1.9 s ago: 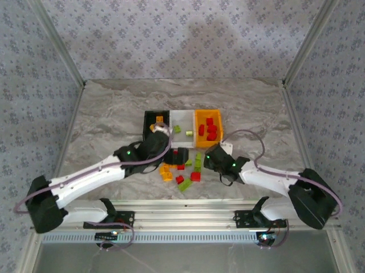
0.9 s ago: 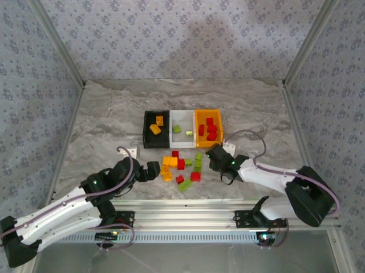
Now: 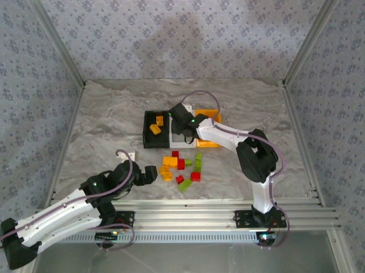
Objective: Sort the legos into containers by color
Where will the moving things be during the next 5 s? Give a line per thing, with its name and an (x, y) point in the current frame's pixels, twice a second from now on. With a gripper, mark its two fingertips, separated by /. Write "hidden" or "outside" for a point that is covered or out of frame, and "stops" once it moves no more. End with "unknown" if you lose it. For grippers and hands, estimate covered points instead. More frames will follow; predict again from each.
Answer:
orange brick: (167, 160) (167, 160) (167, 160) hidden hidden hidden hidden hidden (160, 137) stops
robot's left gripper: (134, 171)/(154, 169) (135, 172)/(154, 170) (148, 163)/(166, 163) (149, 160)/(165, 161) (143, 159)/(161, 159) (150, 158)/(161, 159) (152, 154)/(159, 154) (154, 129)/(161, 128) (153, 122)/(170, 120) (146, 156)/(165, 155) (134, 166)/(152, 162)
robot's right gripper: (176, 126)/(185, 127) (173, 125)/(187, 125) (192, 148)/(206, 148) (202, 148)/(216, 149) (203, 149)/(217, 150) (206, 148)/(221, 150) (208, 150)/(222, 151) (210, 151)/(225, 153) (211, 154)/(225, 157) (198, 158)/(212, 160) (197, 152)/(206, 155)

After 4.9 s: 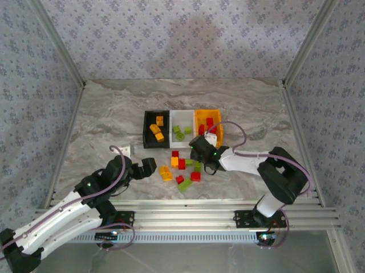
robot's left gripper: (135, 164)/(153, 161) (133, 170)/(151, 166) (133, 174)/(151, 170) (133, 174)/(150, 169) (132, 175)/(149, 170) (131, 175)/(149, 170) (131, 176)/(148, 170) (131, 175)/(148, 170) (132, 175)/(149, 170) (132, 176)/(149, 170) (135, 170)/(154, 167)
robot's right gripper: (196, 152)/(207, 154) (203, 155)/(207, 156) (198, 143)/(202, 143) (181, 126)/(187, 126) (179, 130)/(193, 129) (191, 173)/(206, 172) (191, 175)/(204, 177) (204, 177)/(212, 179) (210, 143)/(217, 146) (202, 124)/(213, 127) (198, 127)/(213, 130)

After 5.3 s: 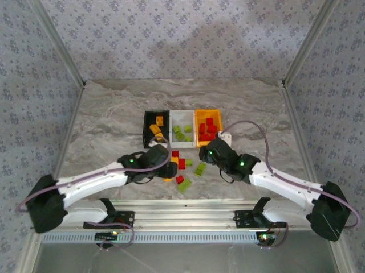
red brick: (180, 179) hidden hidden hidden hidden hidden (208, 134) stops
robot's left gripper: (158, 166)/(173, 168) (173, 172)/(185, 178) (175, 175)/(184, 180) (178, 178)/(183, 181) (189, 159)/(193, 160) (202, 129)/(207, 130) (202, 125)/(216, 127) (172, 136)/(191, 138) (141, 160)/(159, 159) (137, 167)/(155, 164) (137, 168)/(155, 166)
robot's right gripper: (204, 149)/(219, 151) (215, 153)/(230, 157) (217, 153)/(231, 157) (218, 154)/(233, 158) (222, 156)/(237, 161) (224, 157)/(238, 163) (222, 159)/(237, 164) (200, 163)/(216, 165) (193, 168)/(206, 169) (201, 171)/(209, 172) (208, 169)/(214, 170)

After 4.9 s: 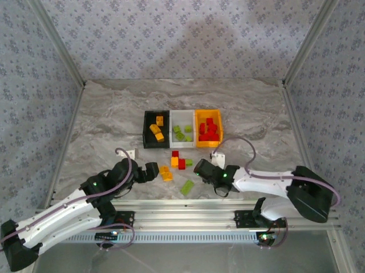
small green brick: hidden (201, 167) (201, 167) (201, 167) (201, 167) hidden hidden hidden hidden hidden (185, 133)
robot's left gripper: (137, 168)/(155, 165) (137, 170)/(156, 167) (136, 170)/(155, 167) (135, 171)/(153, 168) (135, 173)/(153, 169) (136, 173)/(154, 170) (136, 174)/(154, 170) (136, 174)/(155, 170) (137, 174)/(156, 171) (153, 174)/(171, 178) (179, 185)/(191, 194)
robot's right gripper: (207, 172)/(213, 173) (201, 151)/(207, 151) (177, 125)/(183, 125) (175, 128)/(188, 128) (190, 150)/(206, 151) (197, 163)/(211, 164) (202, 164)/(208, 165) (195, 148)/(201, 148) (181, 125)/(188, 125) (186, 127)/(202, 128) (209, 138)/(225, 142)

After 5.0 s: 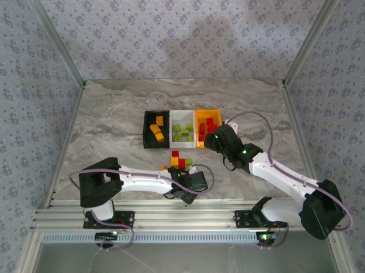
small green brick: (189, 163) (189, 163) hidden (189, 163) hidden hidden hidden hidden hidden hidden (197, 158)
robot's left gripper: (179, 185)/(191, 194) (186, 187)/(192, 192) (183, 156)/(189, 159) (181, 127)/(188, 128) (174, 122)/(192, 123) (149, 151)/(168, 150) (145, 155)/(164, 154) (143, 156)/(162, 155) (141, 157)/(160, 155) (140, 158)/(160, 156) (139, 161)/(158, 160)
robot's right gripper: (209, 138)/(225, 142) (213, 138)/(229, 143) (215, 141)/(231, 146) (213, 146)/(228, 150) (194, 160)/(210, 160) (181, 164)/(197, 163) (193, 163)/(208, 163) (188, 163)/(202, 164) (187, 161)/(196, 161) (185, 165)/(191, 164) (208, 136)/(214, 138)

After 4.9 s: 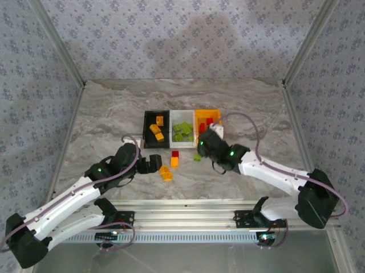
orange brick: (175, 162) (175, 162) hidden hidden hidden (176, 163) (180, 168) hidden hidden hidden (155, 136)
robot's left gripper: (139, 161)/(159, 159) (142, 163)/(160, 162) (160, 158)/(176, 161) (169, 158)/(179, 161) (169, 162)/(176, 164) (149, 135)/(157, 135) (162, 148)/(178, 151) (176, 165)/(188, 170) (176, 163)/(182, 165) (151, 132)/(157, 131) (150, 127)/(165, 125)
robot's right gripper: (202, 145)/(208, 146) (209, 126)/(218, 128) (206, 128)/(220, 131) (210, 132)/(225, 134) (212, 134)/(227, 137) (210, 144)/(225, 147) (207, 152)/(222, 154) (215, 152)/(230, 156) (216, 152)/(231, 156) (209, 156)/(224, 158) (202, 158)/(218, 160)

